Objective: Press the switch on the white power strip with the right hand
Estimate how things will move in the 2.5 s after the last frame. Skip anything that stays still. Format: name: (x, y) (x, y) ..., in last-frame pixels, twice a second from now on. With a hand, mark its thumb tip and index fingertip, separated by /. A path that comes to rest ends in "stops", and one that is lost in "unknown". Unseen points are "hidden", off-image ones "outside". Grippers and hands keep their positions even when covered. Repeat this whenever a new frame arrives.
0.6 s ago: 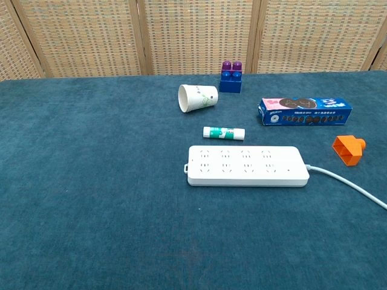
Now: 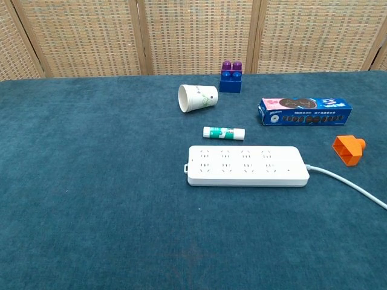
five-fingered robot hand: outside (386, 110)/(343, 103) (335, 147)/(297, 143) (316, 159)/(284, 157) (315, 162)/(284, 160) (315, 163)/(284, 161)

